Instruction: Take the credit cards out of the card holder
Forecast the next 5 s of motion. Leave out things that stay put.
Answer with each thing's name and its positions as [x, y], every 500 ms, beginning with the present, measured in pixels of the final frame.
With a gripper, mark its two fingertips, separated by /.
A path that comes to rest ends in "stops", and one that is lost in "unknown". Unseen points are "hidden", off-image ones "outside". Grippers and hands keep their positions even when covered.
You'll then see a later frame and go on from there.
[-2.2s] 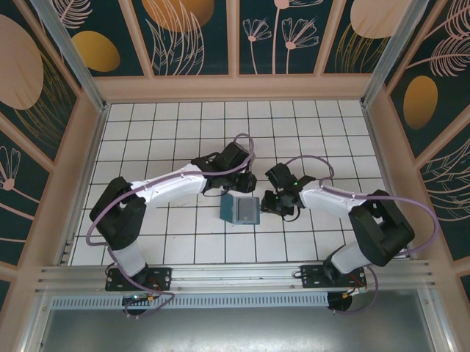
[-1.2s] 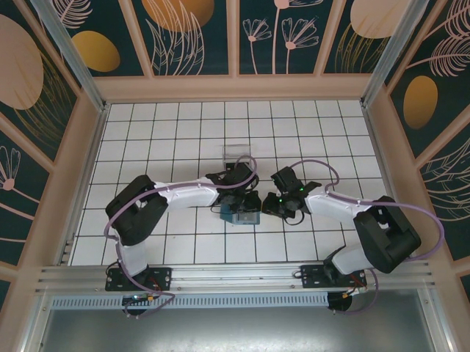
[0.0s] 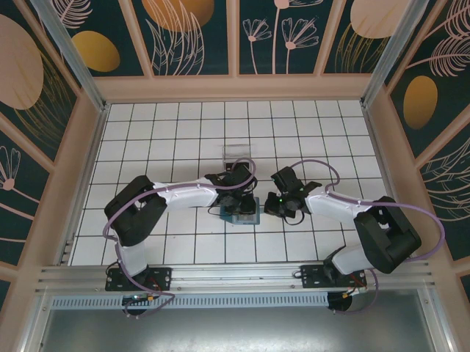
robot's left gripper: [248, 212]/[252, 211] [247, 213]/[251, 213] [236, 211]/[241, 211] [231, 207]/[235, 207] [233, 208]/[237, 208] [248, 210]/[251, 210] [244, 212]/[246, 212] [236, 211]/[237, 211] [237, 212]/[237, 212] [236, 209]/[238, 209] [224, 192]/[225, 192]
robot's right gripper: [268, 210]/[270, 211] [268, 210]/[271, 211] [268, 211]/[271, 211] [267, 207]/[272, 208] [256, 203]/[262, 204] [266, 199]/[274, 201] [256, 195]/[263, 197] [249, 198]/[255, 201] [241, 200]/[248, 203] [239, 199]/[247, 202] [231, 192]/[240, 196]

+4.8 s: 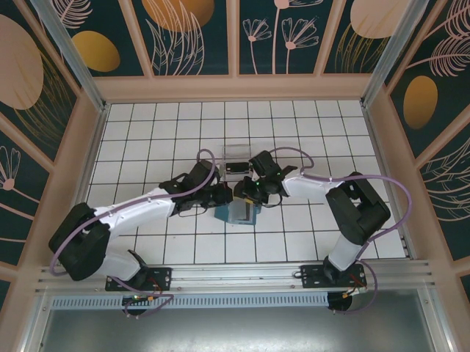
blue card holder: [236, 210] [235, 210] [234, 210] [233, 210] [234, 209] [249, 207] [253, 208] [256, 209] [255, 209] [253, 209] [245, 209]
black credit card: [242, 210] [242, 209] [241, 209] [240, 208] [241, 208] [255, 207] [259, 209] [262, 210] [262, 209] [259, 209] [252, 209]
robot's left gripper: [231, 197]/[232, 197] [217, 187]/[218, 187] [213, 186]/[215, 185] [217, 187]/[219, 187] [234, 185]/[236, 184] [250, 187]/[252, 186] [257, 189]/[258, 188] [249, 190]/[252, 190] [248, 191]/[252, 190] [248, 197]/[252, 196] [237, 204]/[240, 203]
robot's right gripper: [236, 196]/[244, 199] [221, 191]/[230, 194] [212, 199]/[221, 202] [210, 200]/[219, 202] [229, 197]/[238, 199] [247, 197]/[256, 200] [254, 199]/[263, 202] [254, 197]/[263, 199] [264, 209]/[273, 211] [264, 210]/[270, 212] [253, 210]/[259, 211]

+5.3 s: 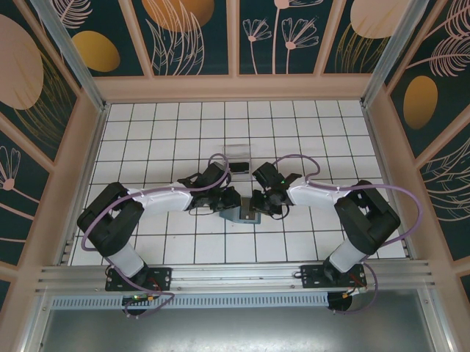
black credit card: [248, 208] [248, 208] [248, 208] [246, 208] [244, 208] [242, 208] [242, 208] [241, 208] [241, 208] [242, 208] [235, 203]

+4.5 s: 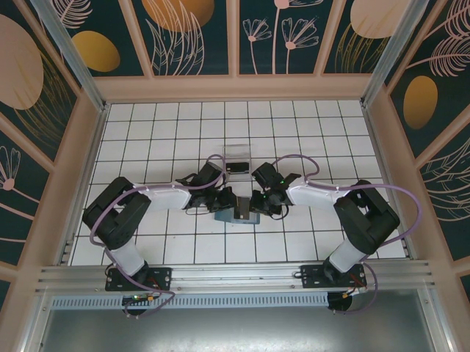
black credit card: [242, 208] [235, 203] [230, 196] [233, 185] [235, 174] [237, 166] stops
robot's left gripper: [235, 205]/[236, 204] [230, 202]/[231, 201] [226, 188]/[227, 188] [231, 155]/[232, 155] [234, 169]/[235, 170] [240, 161]/[240, 161] [241, 161]/[241, 161] [242, 163]/[242, 164] [242, 158]/[242, 164] [240, 150]/[244, 156] [234, 153]/[240, 156]

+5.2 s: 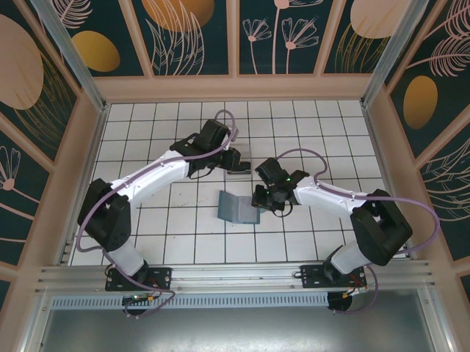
robot's left gripper: [232, 157]/[237, 159] [235, 178]/[238, 178] [244, 197]/[251, 197] [245, 202]/[253, 203] [243, 204]/[253, 206] [245, 205]/[252, 206] [245, 205]/[249, 205] [245, 206]/[249, 206] [245, 209]/[248, 209] [245, 208]/[248, 207] [235, 206]/[242, 204]
robot's right gripper: [256, 204]/[261, 205] [255, 204]/[260, 205] [274, 191]/[280, 193] [285, 194]/[290, 196] [287, 194]/[292, 196] [287, 196]/[292, 198] [282, 197]/[287, 199] [269, 198]/[274, 200] [256, 204]/[259, 205] [251, 205]/[254, 206] [247, 209]/[250, 210]

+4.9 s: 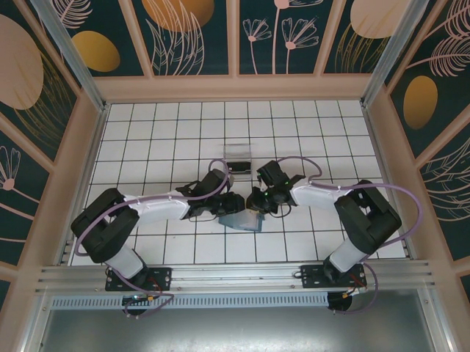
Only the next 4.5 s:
robot's left gripper: [238, 208]/[244, 206] [226, 188]/[234, 187] [217, 189]/[225, 188] [217, 192]/[225, 190] [226, 204]/[233, 203] [233, 210]/[239, 208] [231, 212]/[238, 211] stops
robot's right gripper: [248, 208]/[251, 209] [240, 206]/[242, 207] [227, 208]/[230, 209] [227, 205]/[230, 205] [246, 206]/[249, 206] [253, 208]/[260, 210] [254, 210]/[260, 211] [253, 210]/[260, 211] stops

